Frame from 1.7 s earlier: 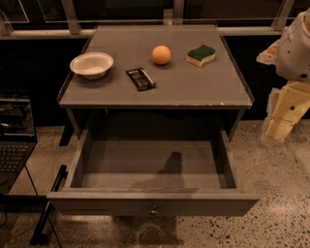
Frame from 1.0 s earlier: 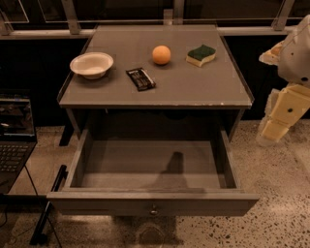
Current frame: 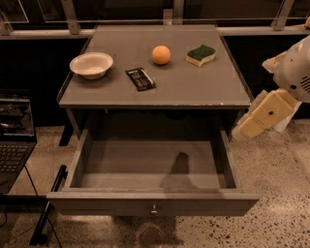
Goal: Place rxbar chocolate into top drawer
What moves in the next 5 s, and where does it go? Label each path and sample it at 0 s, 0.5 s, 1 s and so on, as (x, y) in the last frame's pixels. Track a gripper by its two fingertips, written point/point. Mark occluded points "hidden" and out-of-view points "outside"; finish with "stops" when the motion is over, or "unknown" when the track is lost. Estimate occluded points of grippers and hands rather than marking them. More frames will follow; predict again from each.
robot gripper: (236, 136)/(240, 123) (217, 125)/(221, 116) (198, 115)/(202, 108) (186, 111)/(188, 105) (180, 112)/(183, 106) (179, 113)/(183, 106) (169, 112)/(173, 106) (162, 111)/(167, 104) (162, 111)/(167, 105) (156, 111)/(160, 104) (155, 108)/(159, 102)

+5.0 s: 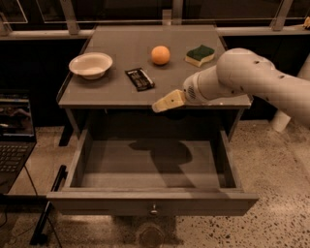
robot gripper: (155, 108)/(159, 102) (155, 109)/(160, 102) (156, 109)/(161, 103) (147, 101)/(153, 93) (137, 92)/(145, 83) (132, 91)/(144, 80) (127, 91)/(142, 77) (125, 91)/(145, 77) (124, 93)/(147, 77) stops

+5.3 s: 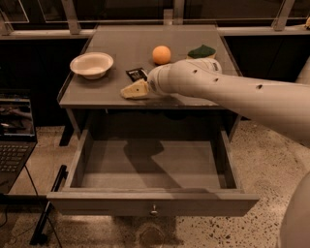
black rxbar chocolate bar: (141, 79) (141, 79) (137, 80) (132, 81) (131, 82) (133, 89) (134, 97) (138, 109) (145, 123) (159, 131) (165, 137)
robot gripper: (123, 94)/(149, 76) (123, 93)/(149, 75) (126, 89)/(145, 77) (129, 87)/(140, 78) (129, 87)/(140, 78) (133, 95)/(143, 86) (137, 103)/(146, 93) (141, 119)/(152, 106) (147, 134)/(159, 122) (159, 141)/(171, 131) (164, 144)/(176, 136)

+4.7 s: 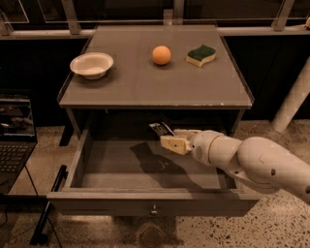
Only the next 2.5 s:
black rxbar chocolate bar: (163, 132) (166, 139) (169, 143) (171, 145) (175, 146) (181, 158)
robot gripper: (162, 141)/(174, 132) (164, 145)/(177, 138) (167, 147)/(179, 142) (170, 148)/(180, 143) (172, 148)/(182, 143) (163, 150)/(185, 142)

